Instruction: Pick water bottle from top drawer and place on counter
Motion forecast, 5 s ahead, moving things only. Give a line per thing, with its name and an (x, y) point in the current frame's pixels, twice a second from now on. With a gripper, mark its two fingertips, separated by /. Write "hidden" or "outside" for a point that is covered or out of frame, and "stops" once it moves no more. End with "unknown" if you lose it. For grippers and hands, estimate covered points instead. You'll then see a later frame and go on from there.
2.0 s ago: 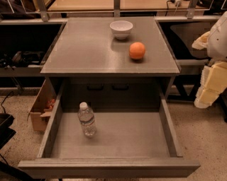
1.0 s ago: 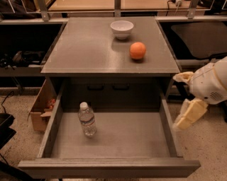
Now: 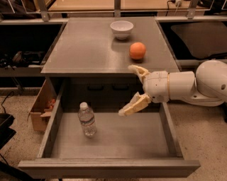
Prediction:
clear plastic water bottle: (87, 120) (87, 120) (87, 120) (87, 120) (87, 118) (86, 114) (86, 92) (78, 60) (70, 35) (63, 19) (62, 13)
white gripper with yellow fingers: (128, 67)/(119, 113) (117, 75)/(108, 119) (102, 85)/(93, 128) (89, 96)/(84, 127) (83, 104)/(78, 122) (81, 101)/(77, 117) (81, 78)/(76, 95) (75, 47)/(68, 62) (67, 22)/(59, 34) (61, 7)/(51, 17) (61, 2)/(51, 11)

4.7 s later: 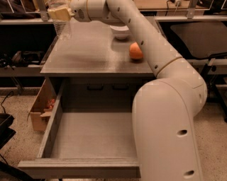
clear plastic water bottle: (60, 14) (63, 13) (67, 12) (69, 19) (71, 34) (71, 35) stops
white gripper with yellow fingers: (59, 2)/(48, 11) (62, 2)/(52, 11) (65, 2)/(56, 10) (67, 9)/(58, 18) (69, 23)/(61, 33) (69, 25)/(61, 34) (69, 25)/(60, 34) (69, 25)/(59, 37) (73, 22)/(59, 46) (77, 17)/(57, 44) (83, 0)/(56, 38)

